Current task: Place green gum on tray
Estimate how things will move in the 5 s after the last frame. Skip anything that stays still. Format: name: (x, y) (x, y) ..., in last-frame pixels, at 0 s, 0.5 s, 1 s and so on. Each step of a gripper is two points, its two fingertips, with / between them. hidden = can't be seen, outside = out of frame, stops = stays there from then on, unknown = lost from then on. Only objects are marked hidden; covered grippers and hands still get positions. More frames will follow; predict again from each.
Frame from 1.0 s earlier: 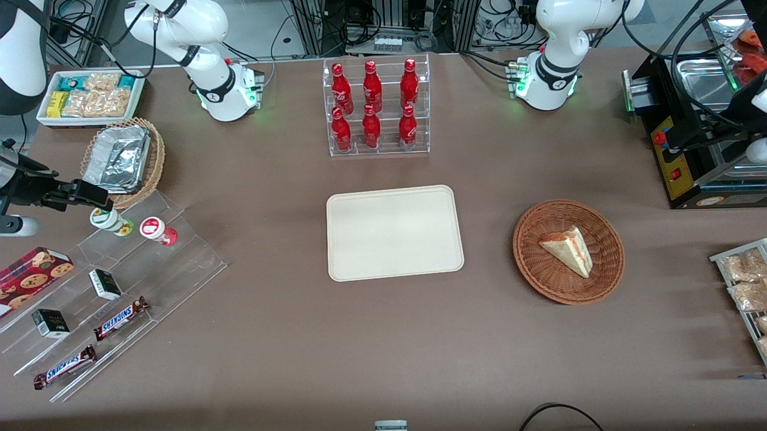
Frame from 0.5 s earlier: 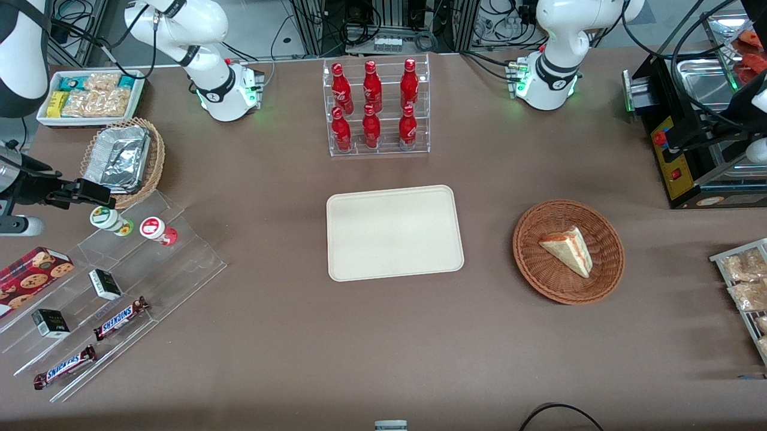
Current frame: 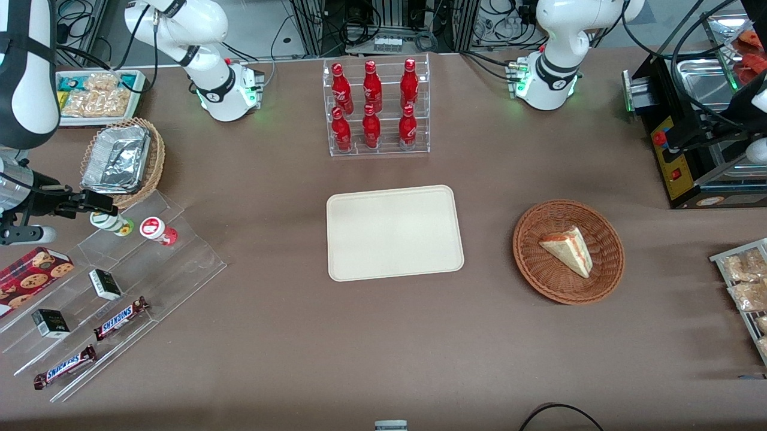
green gum canister: (111, 221) (111, 221) (111, 221) (111, 221) (111, 221) (111, 221) (111, 221) (110, 221) (119, 219) (185, 219) hidden
gripper: (77, 215)/(115, 212) (74, 229)/(112, 214) (71, 233)/(107, 211) (85, 231)/(118, 211) (88, 231)/(121, 211) (90, 231)/(122, 211) (94, 230)/(122, 212) (97, 228)/(117, 215) (96, 223)/(119, 208) (188, 221)/(213, 210) (297, 222)/(322, 219)

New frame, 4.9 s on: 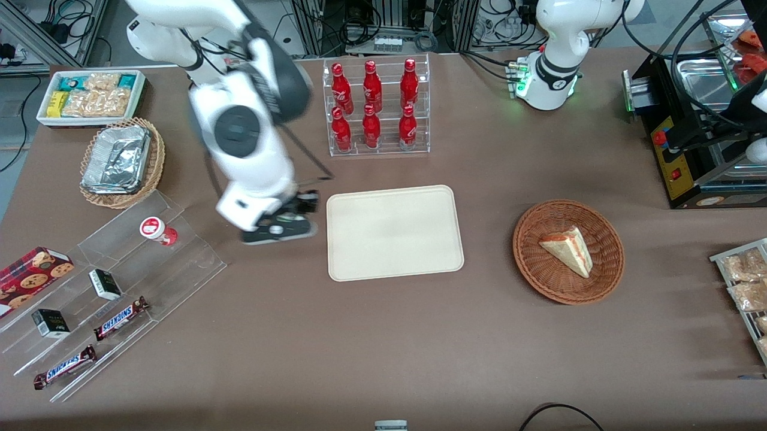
gripper: (281, 220)/(306, 216) (359, 229)/(381, 228) (371, 240)/(391, 239) (384, 230)/(404, 229) (386, 228)/(406, 228) (380, 230)/(410, 230) (365, 239)/(399, 241) (287, 221)/(327, 223) (159, 196)/(202, 195) (88, 181)/(130, 182) (66, 179)/(107, 180)

